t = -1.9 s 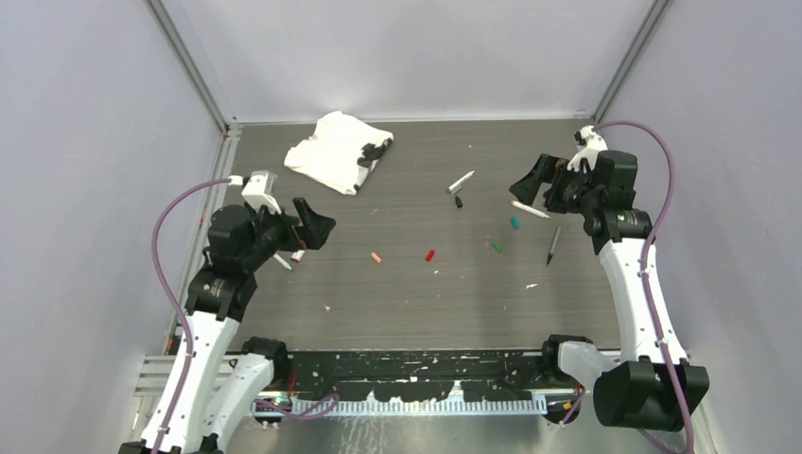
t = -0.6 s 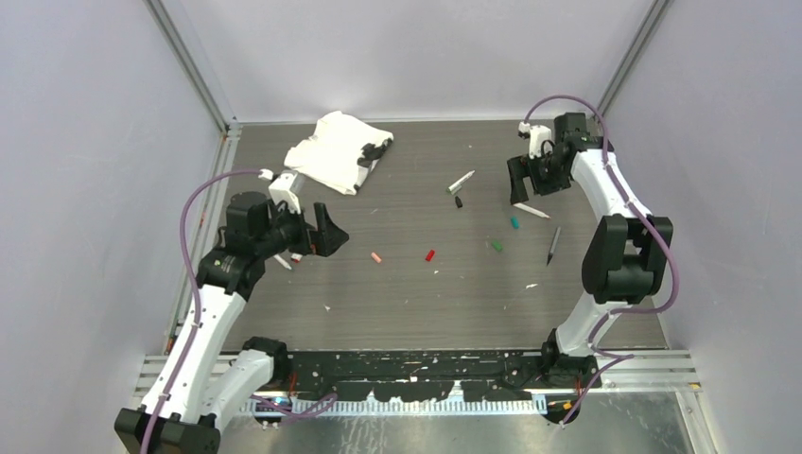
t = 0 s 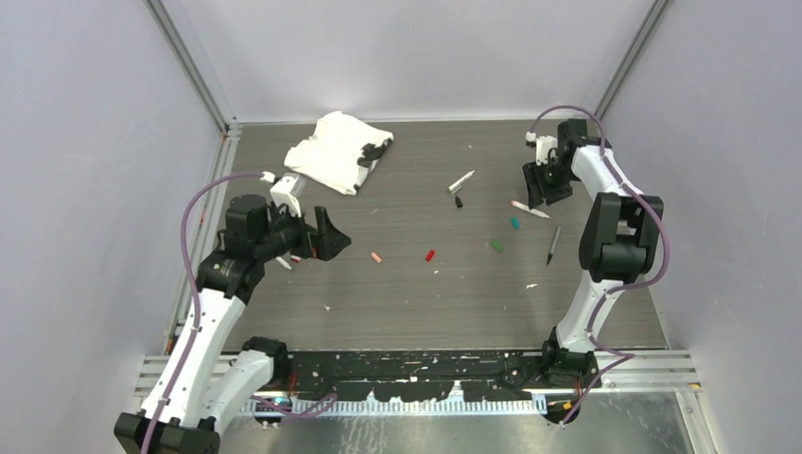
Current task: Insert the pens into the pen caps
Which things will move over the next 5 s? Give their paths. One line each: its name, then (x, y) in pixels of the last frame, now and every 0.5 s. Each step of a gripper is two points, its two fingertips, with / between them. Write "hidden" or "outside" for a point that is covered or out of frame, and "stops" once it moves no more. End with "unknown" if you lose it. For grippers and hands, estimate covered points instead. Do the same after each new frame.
white pen with orange tip: (530, 209) (530, 209) (530, 209) (527, 211) (521, 210) (498, 197) (475, 187) (468, 188) (460, 189) (446, 188) (416, 192)
robot's left gripper: (320, 232)/(350, 239) (321, 233)/(351, 240) (322, 233)/(351, 240) (322, 233)/(351, 240) (326, 235)/(354, 241) (382, 245)/(401, 250) (444, 225)/(459, 226) (472, 211)/(477, 211) (469, 210)/(476, 210) (471, 210)/(473, 210) (420, 213)/(422, 213)
robot's right gripper: (531, 208)/(546, 204) (531, 211)/(545, 207) (527, 213)/(540, 208) (525, 212)/(528, 211) (523, 212)/(525, 212) (503, 178)/(505, 178) (474, 184)/(475, 184) (464, 190)/(464, 190) (463, 190)/(464, 191) (463, 192)/(463, 192) (467, 209)/(477, 192)

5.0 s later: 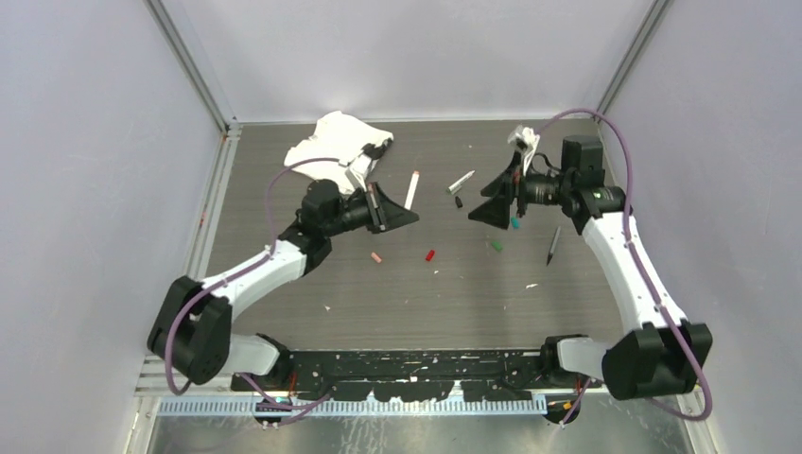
white pen with orange tip: (411, 193) (421, 227) (431, 262) hidden hidden (449, 253) (449, 242) (449, 236) stops
robot's left gripper: (416, 218)/(417, 218) (415, 265)/(417, 265) (432, 275)/(433, 275) (440, 280)/(441, 281) (439, 281)/(441, 281) (410, 260)/(423, 266) (360, 256)/(386, 252) (364, 250)/(375, 244) (366, 254)/(379, 248) (372, 259)/(381, 255) (377, 258)/(379, 258)
robot's right gripper: (469, 216)/(480, 193) (472, 276)/(469, 236) (462, 274)/(457, 237) (452, 275)/(449, 260) (453, 272)/(451, 266) (460, 276)/(458, 270) (455, 255)/(456, 251) stops

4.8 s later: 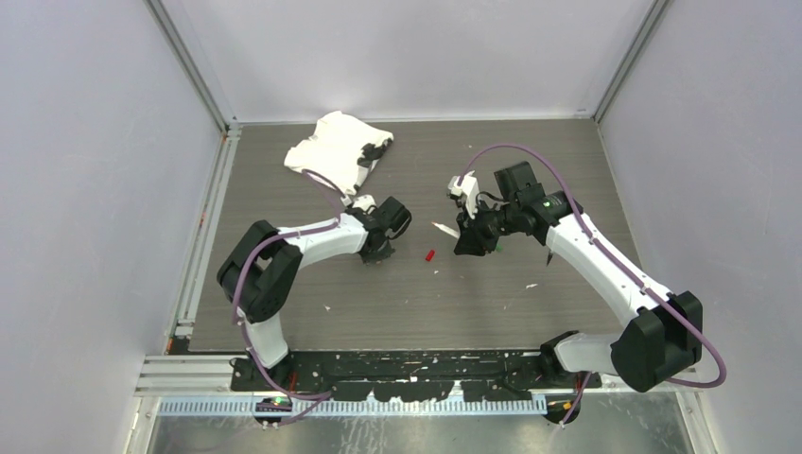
orange pen cap: hidden (382, 273) (384, 273) (385, 273) hidden hidden (371, 257) stops
robot's left gripper: (374, 258)/(378, 257) (383, 270)/(388, 273) (376, 263)/(389, 269) (401, 289)/(402, 289) (391, 279)/(393, 279) (369, 263)/(371, 263) (361, 255)/(365, 255) (351, 256)/(371, 246) (367, 257)/(377, 249) (362, 261)/(372, 254) (365, 259)/(370, 256)

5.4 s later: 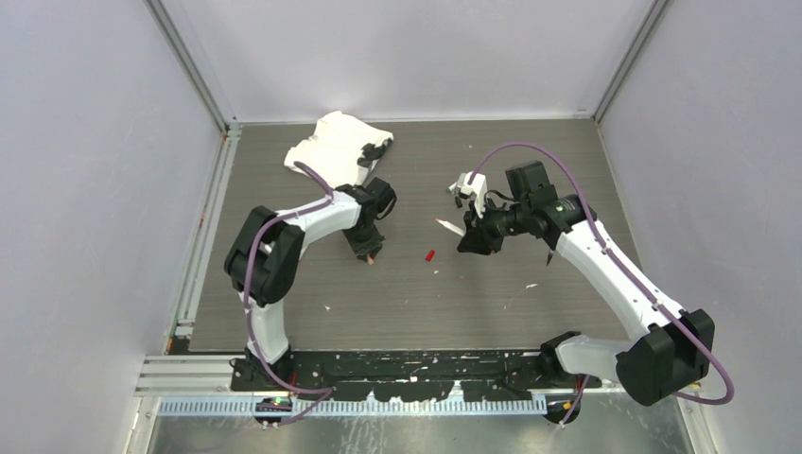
white pen with orange tip: (454, 229) (454, 229) (444, 237) (428, 246) (414, 249) (412, 250) (412, 250) (413, 250) (416, 250) (423, 246) (433, 232)
orange pen cap: (370, 260) (371, 260) (373, 259) (382, 246) (388, 232) (391, 230) (396, 231) (399, 233) (404, 235) (412, 234) (422, 218)
robot's left gripper: (365, 259)/(371, 256) (367, 258)/(369, 258) (369, 260)/(371, 259) (380, 243)/(381, 241) (383, 228)/(384, 226) (387, 226)/(388, 225) (392, 228)/(393, 226) (394, 230)/(395, 228) (401, 235)/(402, 233) (408, 234)/(409, 233) (423, 216)/(424, 214)
robot's right gripper: (459, 248)/(461, 244) (459, 249)/(461, 244) (447, 257)/(449, 254) (423, 269)/(425, 267) (411, 269)/(413, 267) (409, 271)/(412, 269) (409, 270)/(412, 269) (410, 269)/(412, 268) (413, 268)/(416, 267) (422, 267)/(425, 265) (435, 248)/(438, 245)

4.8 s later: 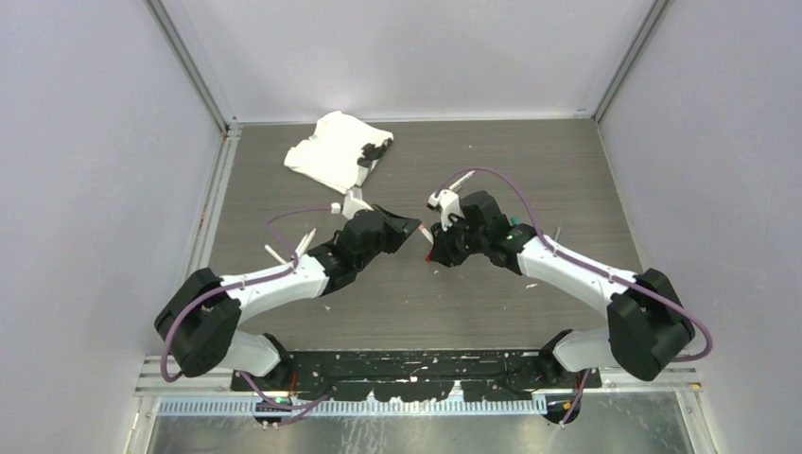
white pen with orange tip: (430, 240) (440, 217) (444, 212) (441, 218) (440, 217) (440, 217) (440, 218) (440, 219) (442, 229) (450, 242) (456, 244)
orange pen cap: (420, 227) (426, 198) (429, 192) (426, 198) (425, 197) (425, 197) hidden hidden hidden hidden hidden
robot's left gripper: (417, 225)/(418, 224) (429, 225)/(436, 219) (405, 231)/(424, 232) (406, 207)/(425, 226) (421, 199)/(436, 212) (427, 188)/(437, 198) (431, 188)/(437, 194) (435, 191)/(436, 193) (439, 204)/(439, 205) (445, 221)/(446, 222) (453, 223)/(453, 224)
robot's right gripper: (431, 257)/(434, 254) (434, 235)/(437, 232) (433, 230)/(436, 227) (432, 238)/(433, 235) (430, 238)/(430, 235) (431, 239)/(431, 236) (431, 239)/(431, 236) (431, 240)/(431, 237) (433, 248)/(433, 245) (443, 263)/(444, 260) (447, 264)/(447, 262)

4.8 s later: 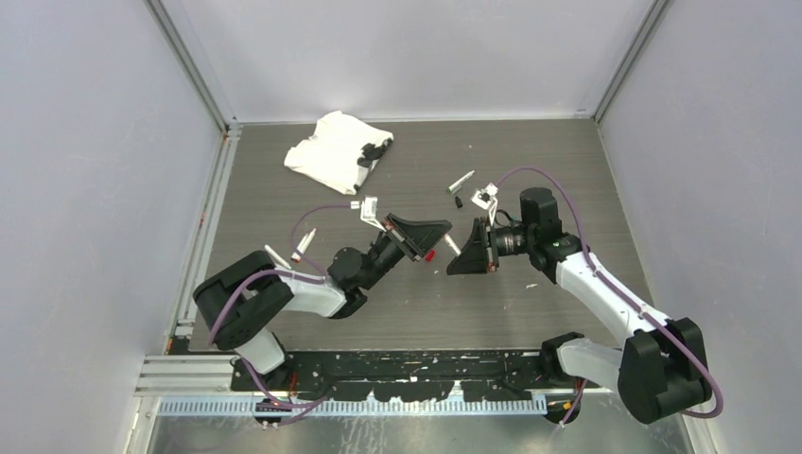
white pen with orange tip: (454, 247) (461, 237) (463, 234) (463, 228) (472, 216) hidden (556, 201) stops
orange pen cap: hidden hidden hidden (449, 211) (459, 203) hidden (558, 213) stops
robot's left gripper: (451, 226)/(452, 226) (456, 223)/(457, 224) (463, 219)/(464, 220) (463, 230)/(468, 235) (409, 229)/(425, 253) (379, 239)/(408, 266) (373, 249)/(402, 274) (376, 247)/(405, 270) (391, 257)/(415, 272) (417, 217)/(442, 228) (379, 214)/(406, 228)
robot's right gripper: (447, 267)/(447, 265) (456, 252)/(454, 250) (454, 250)/(453, 248) (450, 246)/(450, 244) (468, 223)/(470, 220) (536, 200)/(541, 199) (552, 198)/(560, 198) (541, 196)/(561, 197) (531, 187)/(557, 179) (515, 191)/(536, 189) (472, 174)/(482, 179)

